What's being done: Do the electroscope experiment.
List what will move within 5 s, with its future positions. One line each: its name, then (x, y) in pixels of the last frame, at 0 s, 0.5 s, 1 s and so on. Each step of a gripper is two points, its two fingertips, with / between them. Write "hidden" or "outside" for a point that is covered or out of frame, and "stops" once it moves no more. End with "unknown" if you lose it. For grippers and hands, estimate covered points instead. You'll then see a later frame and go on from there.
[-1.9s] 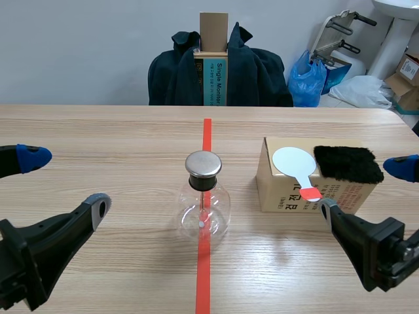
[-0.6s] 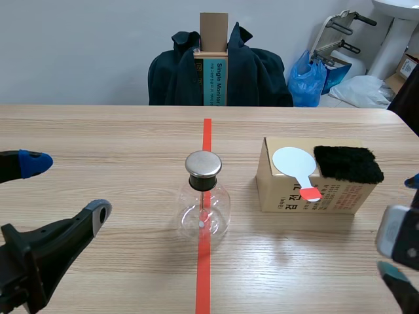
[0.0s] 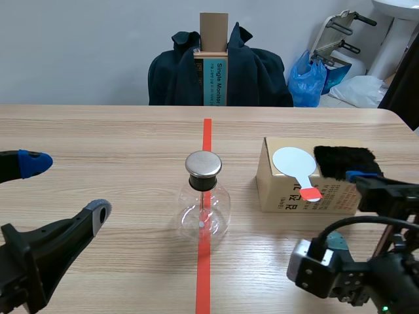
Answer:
white plastic paddle with red tape: (297, 170) (297, 170) (297, 170) (301, 159) (314, 119) hidden hidden hidden (266, 124) (247, 134) (225, 148)
robot's left gripper: (51, 166)/(104, 202) (51, 166)/(104, 202) (51, 166)/(104, 202) (51, 166)/(104, 202) (52, 167)/(104, 202) (81, 205)/(84, 207) (134, 211)/(134, 211) (162, 214)/(162, 214) stops
robot's right gripper: (330, 230)/(352, 175) (297, 213)/(311, 163) (296, 213)/(310, 165) (303, 189)/(303, 188) (341, 100)/(342, 99) outside outside outside (288, 135)/(289, 134) (272, 153)/(273, 152) (250, 169)/(251, 168)

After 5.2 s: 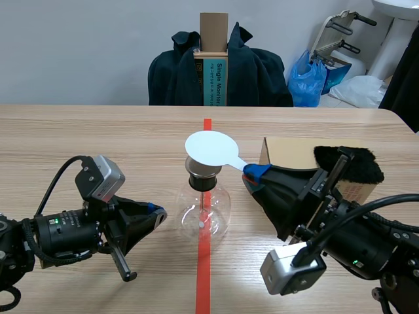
white plastic paddle with red tape: (219, 153) (219, 156) (237, 148) (265, 138) (254, 140) (226, 152) (216, 158) (243, 146) (297, 121) (399, 61) hidden
robot's left gripper: (164, 214)/(164, 214) (164, 214)/(164, 214) (164, 214)/(164, 214) (164, 214)/(164, 214) (164, 214)/(164, 214) (164, 214)/(164, 214) (164, 214)/(164, 214) (164, 214)/(164, 214) (164, 214)/(164, 214) (164, 214)/(164, 214) (149, 225)/(149, 225)
robot's right gripper: (247, 173)/(248, 172) (244, 179)/(244, 178) (266, 161)/(266, 160) (289, 151)/(290, 150) (276, 156)/(276, 155) (251, 171)/(252, 170) (244, 179)/(244, 178) (254, 169)/(254, 168) (300, 144)/(301, 143) outside outside

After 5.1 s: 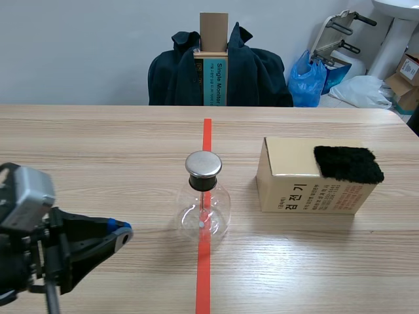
white plastic paddle with red tape: hidden hidden (370, 137) (362, 161) (359, 173) (348, 174) (337, 175) (359, 173) (357, 170) (350, 170) (359, 168)
robot's left gripper: (129, 231)/(129, 231) (69, 196)/(97, 265) (67, 194)/(98, 258) (68, 197)/(98, 262) (68, 198)/(98, 262) stops
robot's right gripper: outside outside (405, 144)/(406, 143) (370, 202)/(370, 202) (376, 193)/(376, 192) (383, 195)/(383, 194) (362, 196)/(362, 195) (357, 195)/(357, 195) (377, 192)/(378, 191) (359, 192)/(360, 191) (383, 190)/(383, 189)

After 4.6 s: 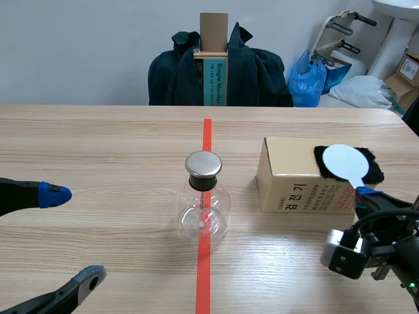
white plastic paddle with red tape: (349, 169) (362, 168) (352, 168) (369, 163) hidden hidden hidden (268, 92) (263, 107) (254, 132) (230, 146)
robot's left gripper: (69, 201)/(100, 264) (69, 201)/(100, 264) (69, 202)/(100, 266) (69, 202)/(100, 266) (68, 196)/(100, 258) (138, 241)/(138, 241) (161, 221)/(161, 221) (161, 217)/(161, 217) stops
robot's right gripper: (367, 190)/(367, 189) (379, 189)/(379, 188) (359, 187)/(359, 186) (364, 193)/(365, 192) outside outside outside (304, 62)/(305, 61) (271, 148)/(272, 147) (272, 153)/(272, 152) (247, 170)/(247, 169)

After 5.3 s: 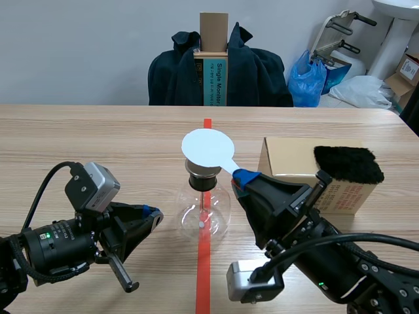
white plastic paddle with red tape: (214, 154) (209, 158) (244, 144) (260, 143) (218, 158) (207, 165) (250, 149) (268, 141) (248, 148) (227, 154) (219, 156)
robot's right gripper: (237, 177)/(237, 176) (233, 181)/(233, 180) (267, 162)/(268, 161) (275, 162)/(276, 161) (237, 184)/(237, 183) (232, 188)/(233, 187) (261, 168)/(261, 167) (291, 158)/(291, 157) (248, 175)/(249, 174) (242, 179)/(242, 178) (242, 179)/(242, 178)

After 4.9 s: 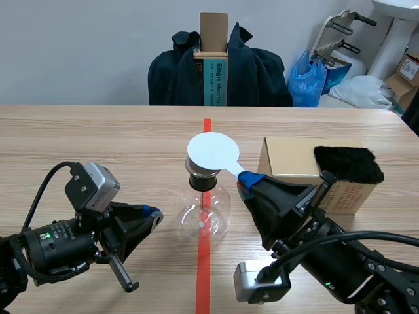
white plastic paddle with red tape: (219, 156) (219, 156) (263, 140) (282, 136) (222, 156) (215, 161) (222, 159) (269, 139) (265, 142) (223, 157) (215, 162)
robot's right gripper: (242, 179)/(242, 178) (242, 179)/(242, 178) (277, 161)/(278, 160) (295, 156)/(296, 155) (246, 179)/(246, 178) (236, 188)/(236, 187) (239, 185)/(239, 184) (293, 156)/(293, 156) (280, 161)/(280, 160) (242, 183)/(242, 182) (238, 186)/(238, 186)

